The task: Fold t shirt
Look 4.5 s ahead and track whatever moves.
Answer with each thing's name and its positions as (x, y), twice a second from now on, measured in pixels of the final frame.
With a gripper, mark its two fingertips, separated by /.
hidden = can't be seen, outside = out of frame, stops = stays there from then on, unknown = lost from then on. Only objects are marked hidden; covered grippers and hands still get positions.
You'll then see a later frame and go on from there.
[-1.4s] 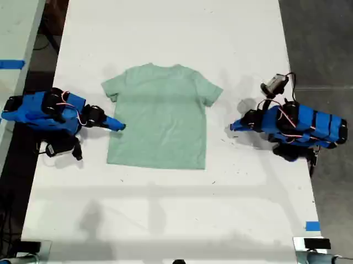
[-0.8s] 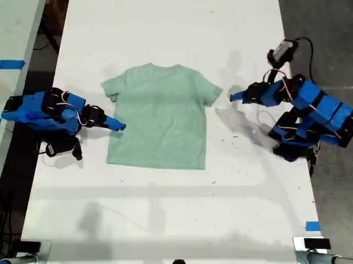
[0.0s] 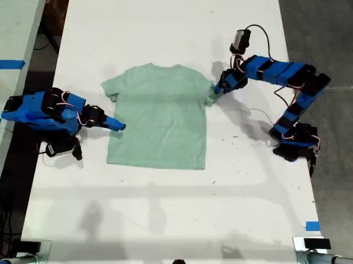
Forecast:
robot's right gripper: (223, 88)/(227, 89) (204, 68)/(205, 68) (171, 108)/(172, 107) (211, 69)/(213, 69) (230, 120)/(231, 121) (235, 127)/(237, 128) stops

